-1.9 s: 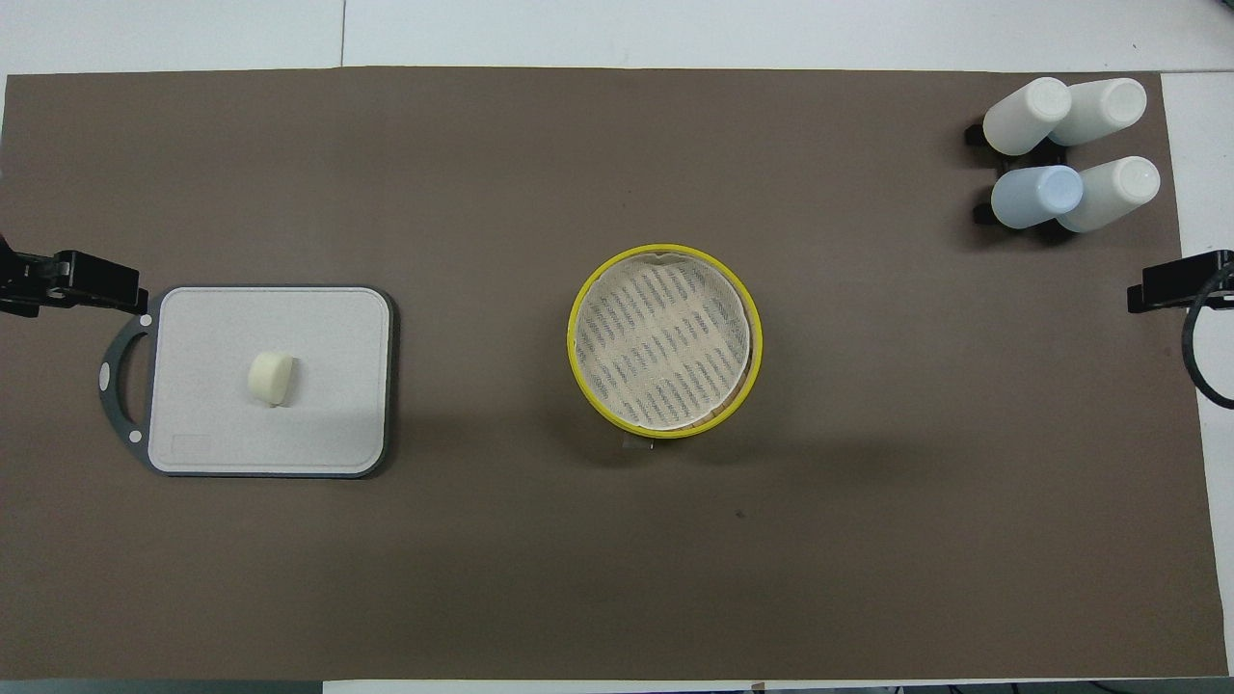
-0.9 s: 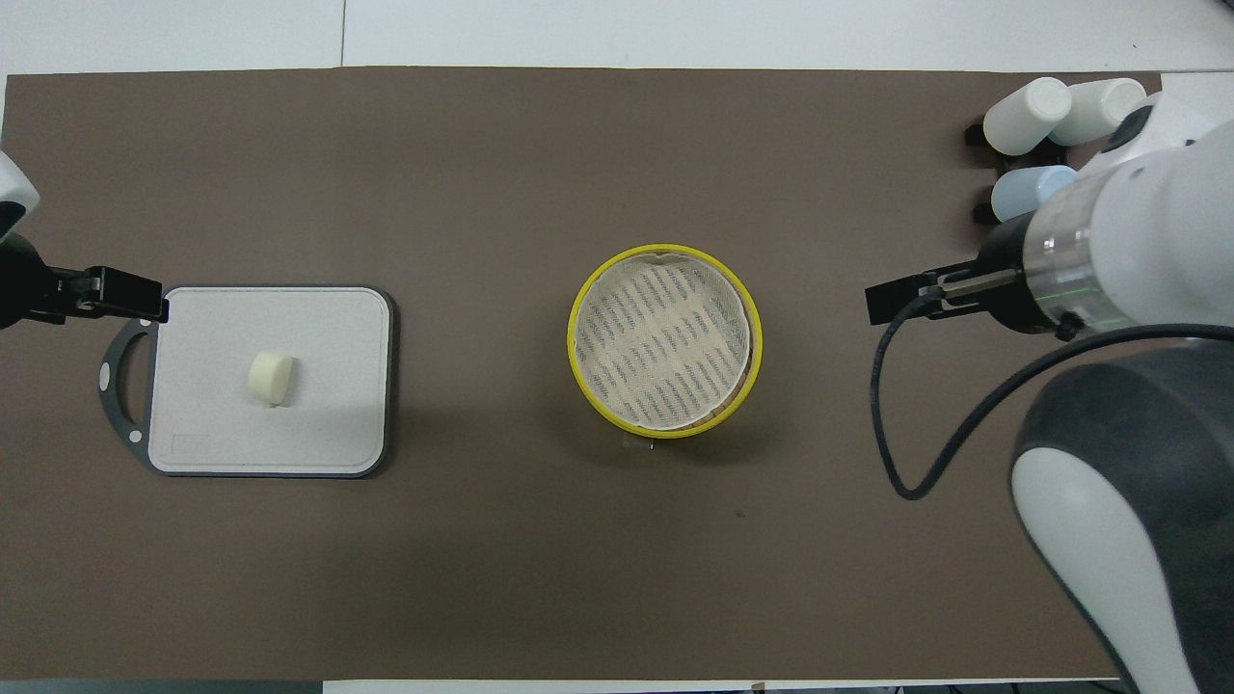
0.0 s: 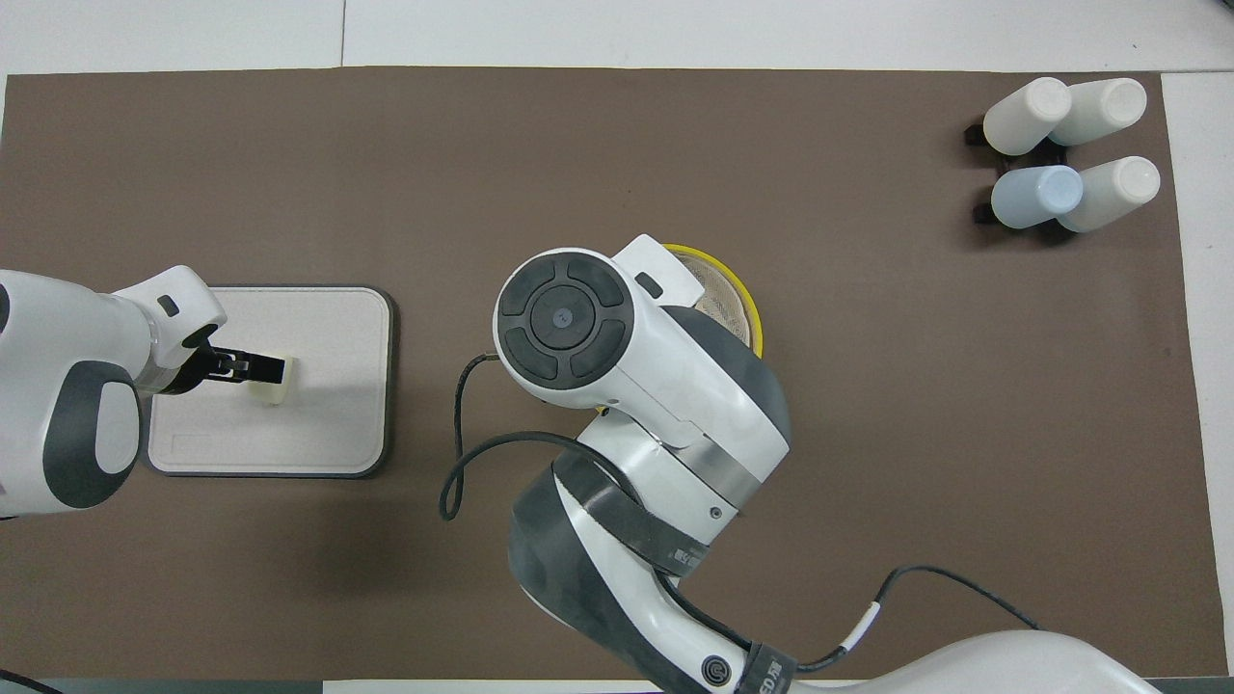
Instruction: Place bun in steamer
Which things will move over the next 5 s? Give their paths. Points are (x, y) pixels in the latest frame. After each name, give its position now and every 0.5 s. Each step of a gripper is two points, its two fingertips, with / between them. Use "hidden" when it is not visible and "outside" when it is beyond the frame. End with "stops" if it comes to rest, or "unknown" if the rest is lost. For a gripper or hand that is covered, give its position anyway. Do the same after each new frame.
small white bun: (272, 378) (272, 378) (272, 378) (271, 378) (263, 375) (274, 355) (304, 340) (419, 341) (592, 347) hidden hidden
yellow-rimmed steamer lid: (665, 341) (665, 341) (665, 341) (665, 341) (665, 341) (674, 340) (745, 301) (906, 254) (1041, 235) (1032, 242) (1026, 243)
robot's left gripper: (272, 369)/(199, 362) (293, 372)/(225, 364) (291, 371)/(233, 364) (279, 370)/(253, 366) (273, 363)/(254, 361) (276, 342)/(259, 341) (310, 322)/(291, 322) (421, 319)/(401, 321) (589, 324)/(571, 327) (644, 320)/(627, 323) (652, 318)/(619, 323)
robot's right gripper: (652, 360)/(566, 361) (628, 356)/(549, 359) (613, 362)/(548, 367) (605, 369)/(552, 373) (597, 371)/(560, 376) (584, 366)/(575, 367) (633, 319)/(625, 320) (805, 273)/(797, 275) (943, 259)/(935, 262) (936, 270)/(929, 273) (933, 270)/(925, 274)

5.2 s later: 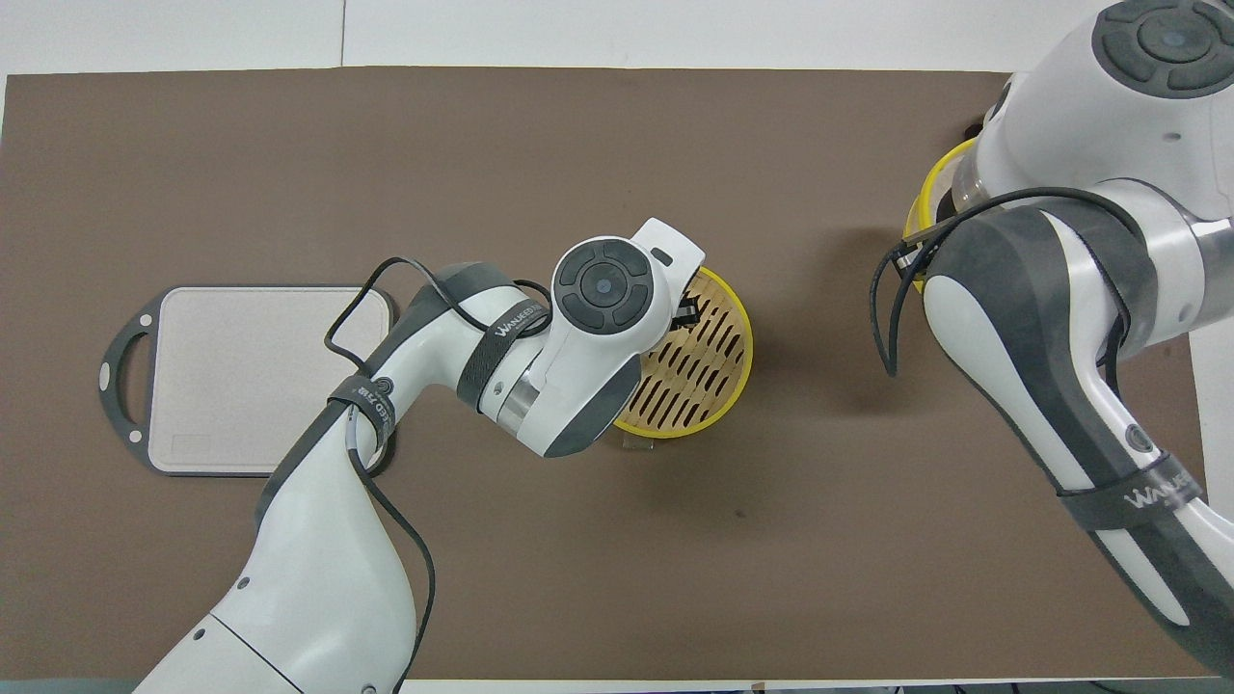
yellow-rimmed steamer lid: (1024, 243) (987, 236) (886, 250) (748, 286) (687, 318) (670, 302) (663, 316) (661, 325) (657, 334) stops
robot's left gripper: (665, 319)/(610, 328) (637, 296)/(563, 312) (421, 257)/(330, 271) (186, 278)/(83, 287) (188, 287)/(88, 296) (177, 287)/(78, 297) (171, 297)/(71, 304) (168, 305)/(68, 312) (170, 320)/(69, 327) stops
robot's right gripper: (931, 269)/(923, 272) (894, 255)/(886, 257) (771, 273)/(763, 275) (655, 313)/(647, 315) (598, 344)/(590, 346) (577, 320)/(570, 322) (577, 333)/(570, 335) (580, 341)/(573, 343) (572, 352)/(565, 354) stops

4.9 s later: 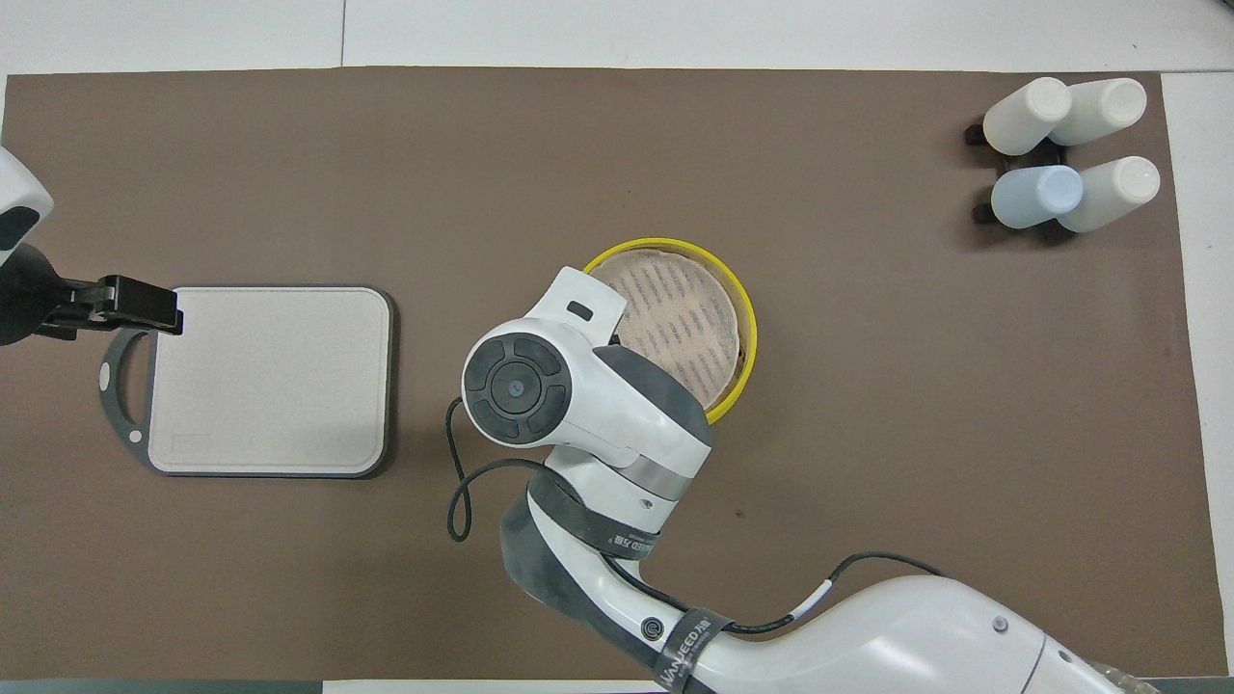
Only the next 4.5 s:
robot's right gripper: (571, 356)/(564, 358) (573, 359)/(566, 361) (578, 360)/(571, 362) (578, 360)/(572, 362) (583, 359)/(570, 362) (628, 335)/(559, 350) (792, 261)/(706, 258) (1031, 268)/(937, 271) (1084, 292)/(992, 286) (1100, 312)/(1009, 318)

